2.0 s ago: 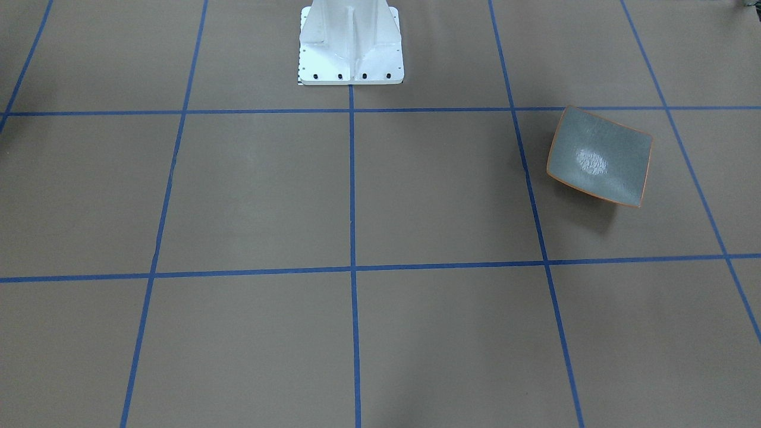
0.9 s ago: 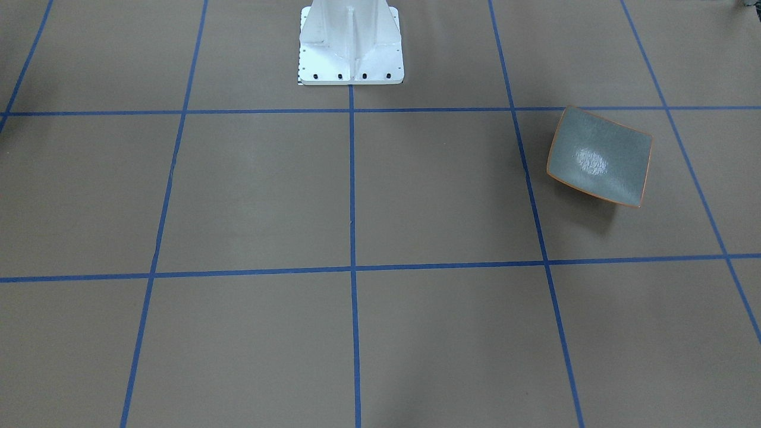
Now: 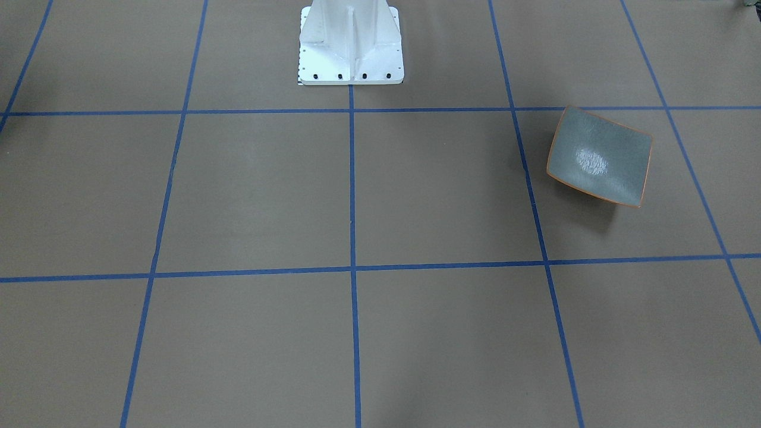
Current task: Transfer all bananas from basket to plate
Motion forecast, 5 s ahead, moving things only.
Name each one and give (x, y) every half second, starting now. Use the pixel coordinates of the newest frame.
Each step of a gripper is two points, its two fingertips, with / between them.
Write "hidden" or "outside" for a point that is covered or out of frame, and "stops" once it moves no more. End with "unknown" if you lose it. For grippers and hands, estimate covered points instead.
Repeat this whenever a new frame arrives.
yellow banana: hidden hidden hidden hidden hidden hidden hidden (46, 230) (186, 202) (283, 178) (311, 163)
robot's left gripper: outside outside outside outside outside outside outside outside/(751, 164) (700, 192)/(660, 181) (599, 199)/(562, 182) (537, 193)/(503, 166)
robot's right gripper: outside outside outside outside outside outside outside (96, 189)/(74, 194) (249, 157)/(229, 164) (320, 125)/(303, 136) (356, 109)/(340, 121)

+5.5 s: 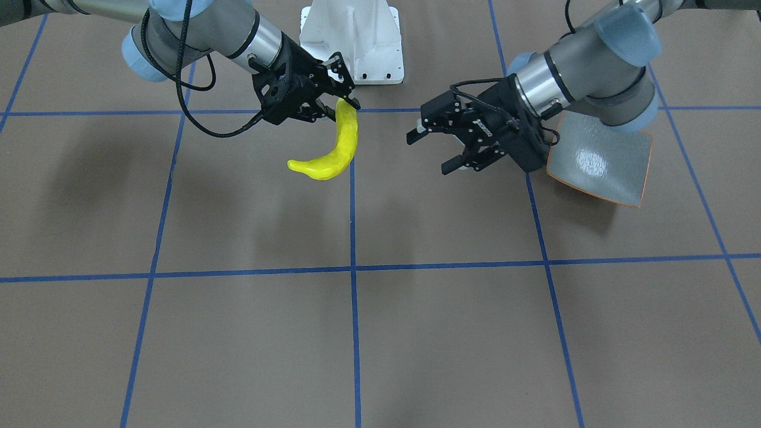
yellow banana: (337, 150) (337, 151) (337, 151) (337, 151) (337, 150) (332, 148) (329, 146) (330, 148) (344, 168) (400, 185) (516, 194)
robot's left gripper: (441, 171)/(409, 143) (375, 146)/(342, 117) (365, 162)/(330, 136) (356, 159)/(321, 135) (347, 154)/(316, 133) (339, 152)/(316, 136) (332, 149)/(314, 140) (332, 150)/(314, 140) (339, 160)/(322, 152) (384, 195)/(367, 191) (504, 206)/(490, 204)
robot's right gripper: (358, 108)/(343, 121) (358, 110)/(343, 123) (359, 110)/(343, 122) (358, 109)/(343, 122) (358, 108)/(342, 121) (358, 109)/(342, 121) (357, 108)/(340, 121) (363, 95)/(327, 121) (338, 96)/(302, 122) (287, 79)/(252, 107) (216, 105)/(182, 128)

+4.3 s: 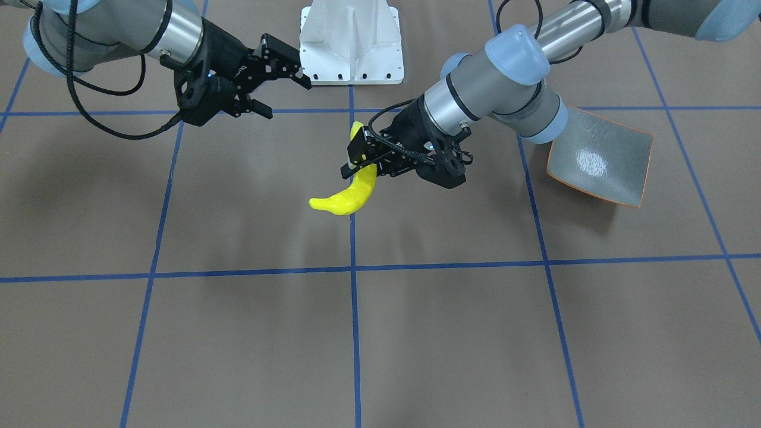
yellow banana: (354, 182) (471, 191) (567, 190) (609, 163) (631, 149) (623, 149) (609, 152) (600, 155) stops
robot's left gripper: (359, 180)/(342, 174) (449, 207)/(434, 205) (571, 195)/(558, 190) (612, 164)/(600, 160) (623, 147)/(613, 148) (619, 152)/(609, 155) (602, 152)/(591, 155) (614, 146)/(594, 151) (643, 150)/(625, 155) (699, 182)/(676, 182) (730, 205)/(692, 202)
robot's right gripper: (309, 87)/(274, 114) (242, 86)/(207, 113) (187, 144)/(151, 160) (157, 182)/(112, 192) (149, 188)/(104, 195) (148, 189)/(103, 196) (149, 189)/(103, 196) (149, 187)/(103, 194) (119, 196)/(72, 203) (6, 210)/outside outside

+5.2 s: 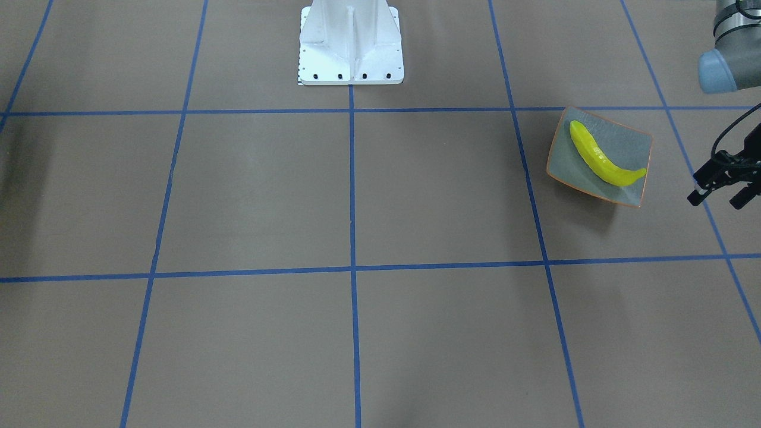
robot's left gripper: (732, 208)/(692, 204) (728, 210)/(688, 206) (720, 213)/(680, 209) (713, 213)/(673, 209) (709, 213)/(669, 209) stops

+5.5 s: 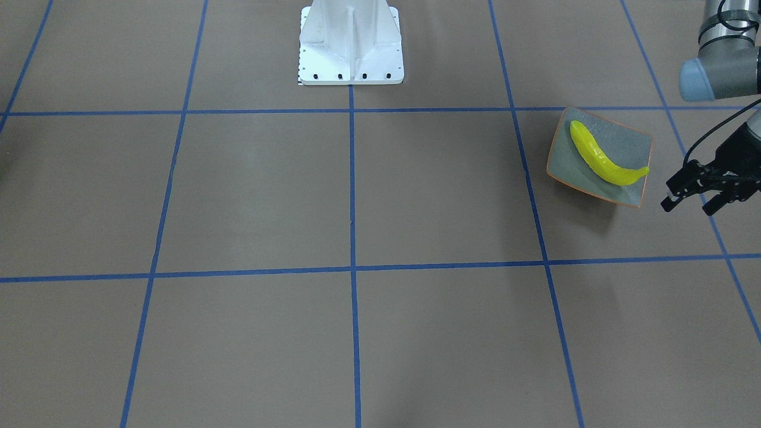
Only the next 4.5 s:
yellow banana: hidden hidden hidden hidden hidden hidden hidden (244, 161) (255, 146) (267, 131)
robot's left gripper: (704, 214)/(664, 210) (703, 214)/(664, 209) (703, 213)/(664, 209) (702, 214)/(663, 210) (687, 215)/(648, 208) (637, 225)/(601, 220) (528, 220)/(493, 217) (438, 189)/(402, 188) (383, 143)/(345, 138) (344, 121)/(304, 113)
robot's right gripper: outside outside outside outside outside (52, 270)/(34, 268) (178, 226)/(162, 225) (234, 196)/(218, 197) (254, 173)/(238, 176) (265, 161)/(249, 165)

